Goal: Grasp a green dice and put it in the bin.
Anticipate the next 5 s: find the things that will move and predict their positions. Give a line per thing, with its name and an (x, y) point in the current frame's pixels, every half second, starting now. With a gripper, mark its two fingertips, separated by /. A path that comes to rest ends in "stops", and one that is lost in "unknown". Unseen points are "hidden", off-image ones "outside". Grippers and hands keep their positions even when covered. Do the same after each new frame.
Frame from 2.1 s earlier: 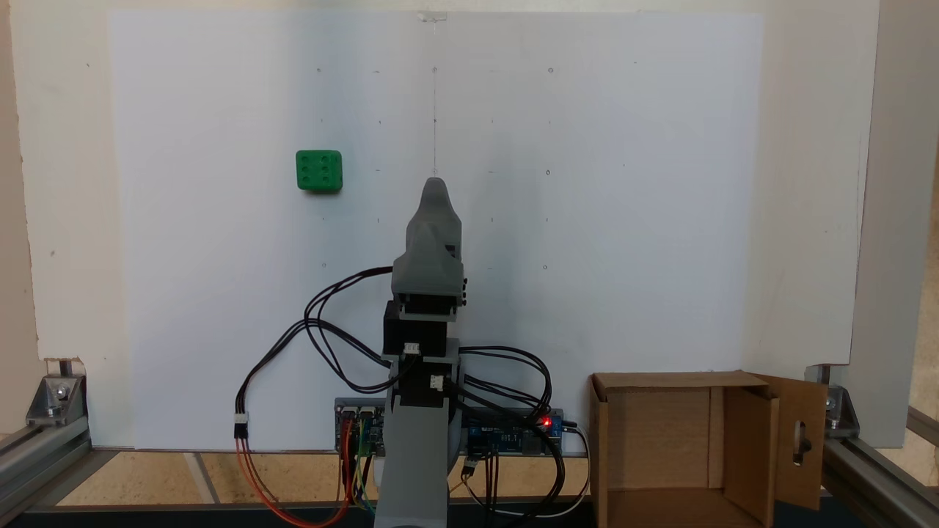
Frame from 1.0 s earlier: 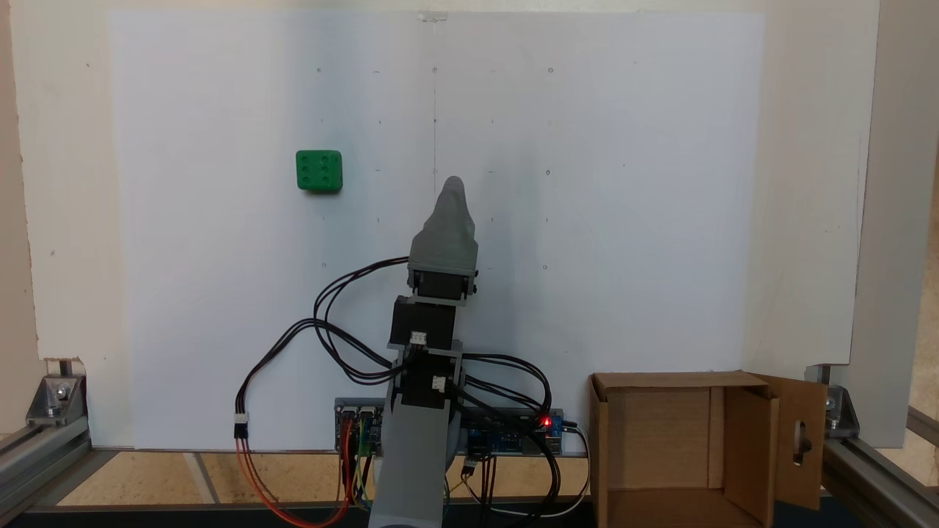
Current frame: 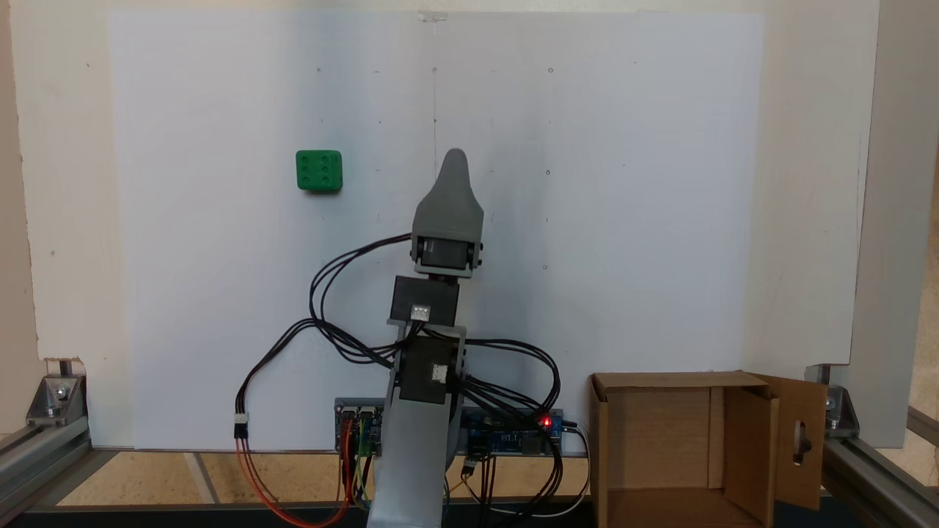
gripper: (452, 150)/(454, 158) (366, 143)/(366, 186) (366, 213)/(363, 275) (342, 174)/(336, 240) (314, 143)/(311, 207) (298, 137)/(299, 200) (309, 137)/(307, 199) (311, 128)/(309, 188) (318, 129)/(315, 188) stops

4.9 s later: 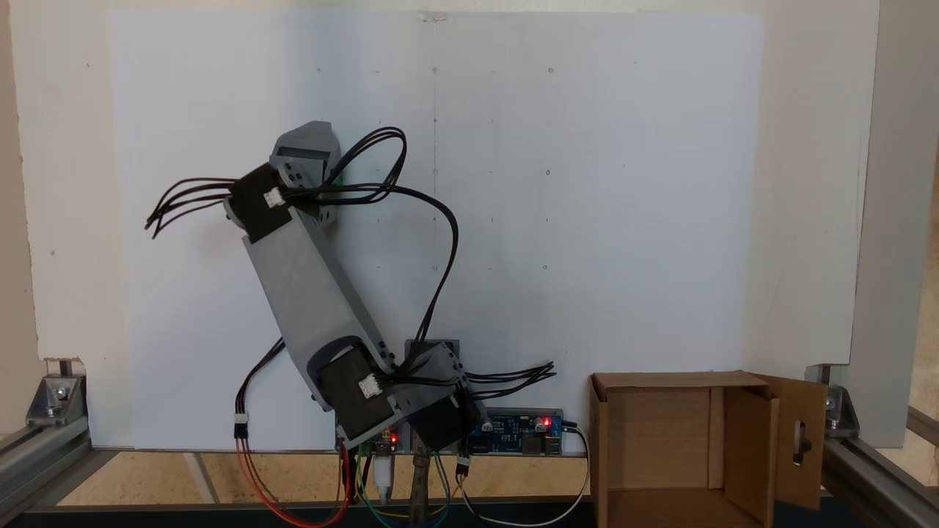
green dice: (318, 172) (318, 172) (321, 176) hidden hidden (657, 366) (689, 431) (686, 449) (690, 462) stops
gripper: (323, 131)/(319, 186) (323, 135)/(320, 184) (327, 159)/(325, 187) (341, 170)/(333, 201) (543, 180)/(516, 201) (707, 391)/(671, 394) (732, 435)/(700, 438) (786, 430)/(720, 432) (628, 184)/(579, 216) (448, 140)/(441, 179) (453, 165)/(446, 188)

